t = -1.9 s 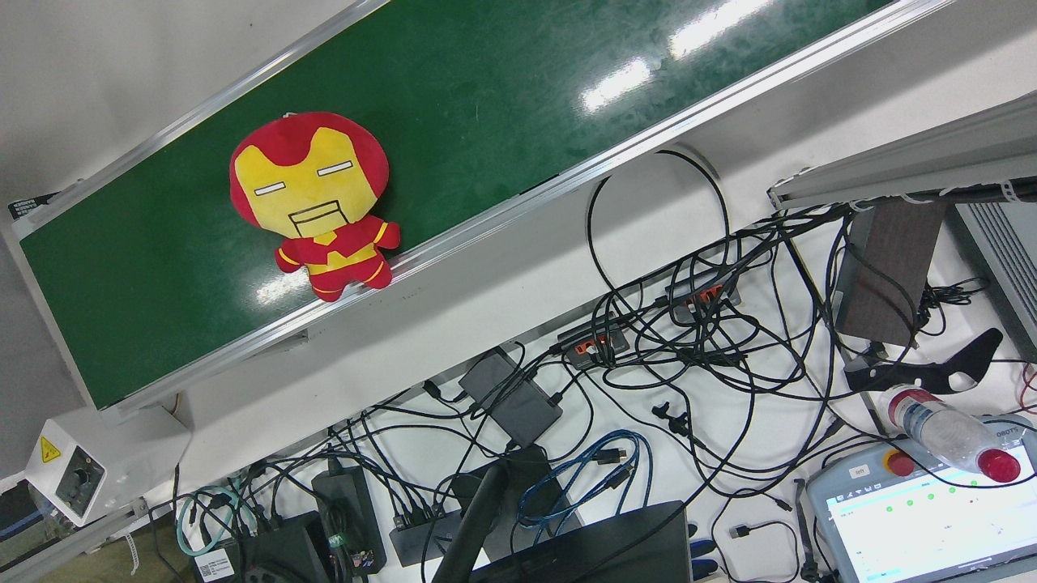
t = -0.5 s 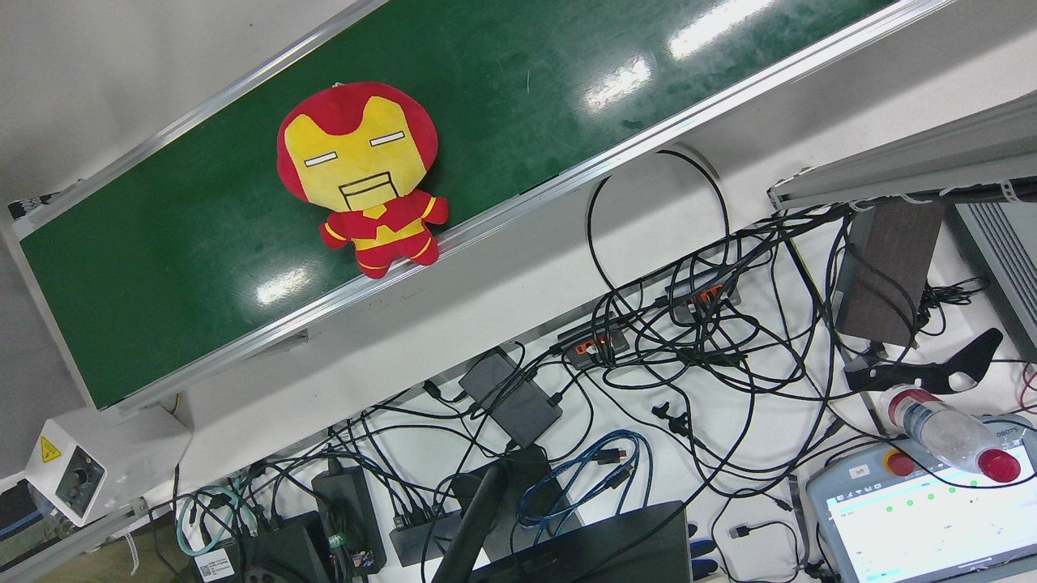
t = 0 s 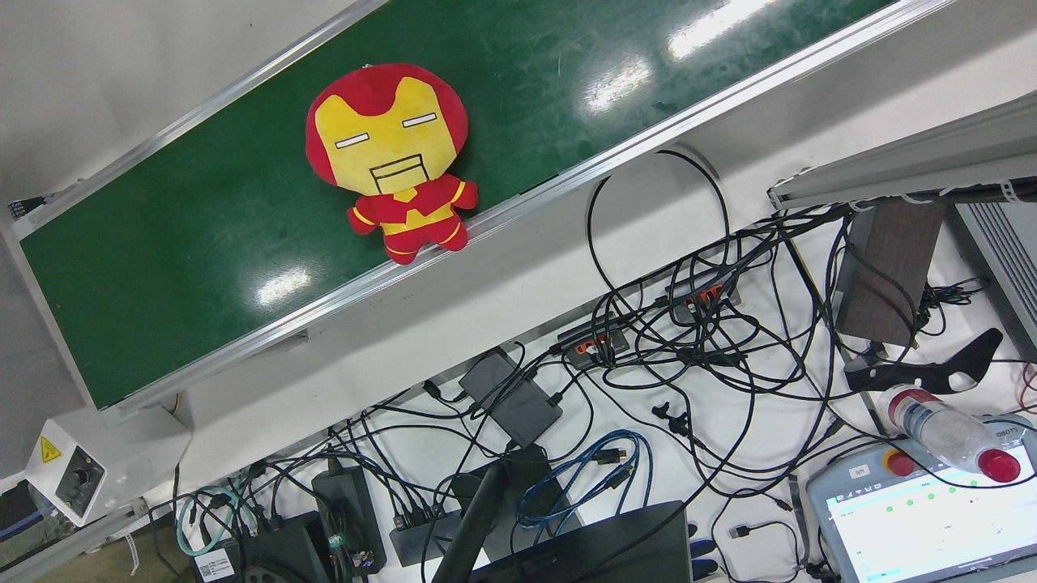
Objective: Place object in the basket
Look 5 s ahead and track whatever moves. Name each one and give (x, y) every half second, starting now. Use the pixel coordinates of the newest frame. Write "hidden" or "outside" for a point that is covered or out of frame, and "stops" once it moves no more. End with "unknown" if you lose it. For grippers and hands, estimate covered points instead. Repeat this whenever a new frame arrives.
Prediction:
Iron Man plush toy: (391, 157) (416, 143) (441, 129) (467, 115) (493, 102) (516, 89) (537, 80) (564, 73) (592, 65) (617, 58) (640, 53)

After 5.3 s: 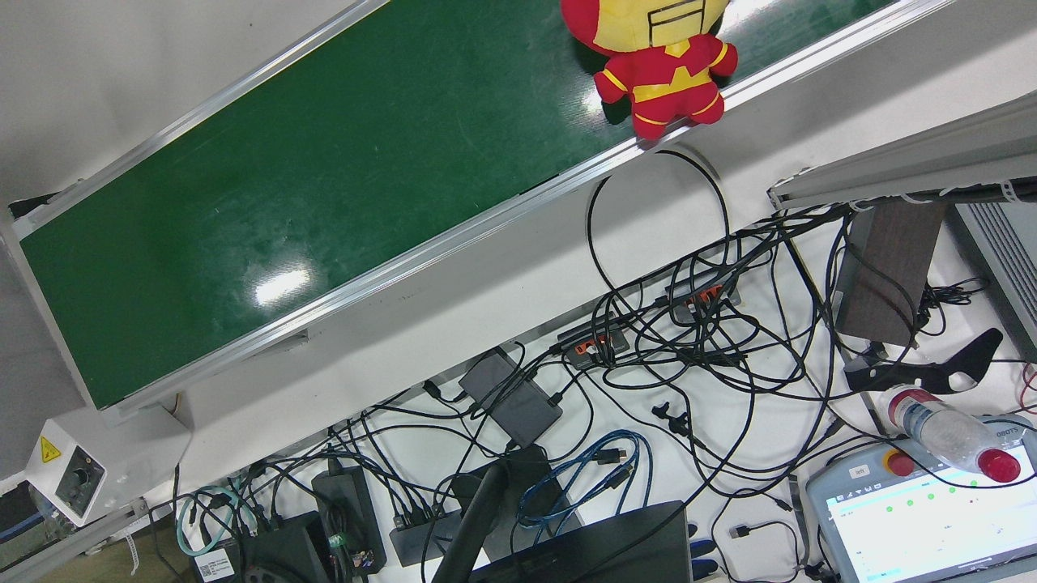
Iron Man plush toy: (653, 50) (693, 46) (724, 42) (746, 38) (780, 31) (817, 23) (849, 16) (868, 12) (887, 8) (899, 5) hidden

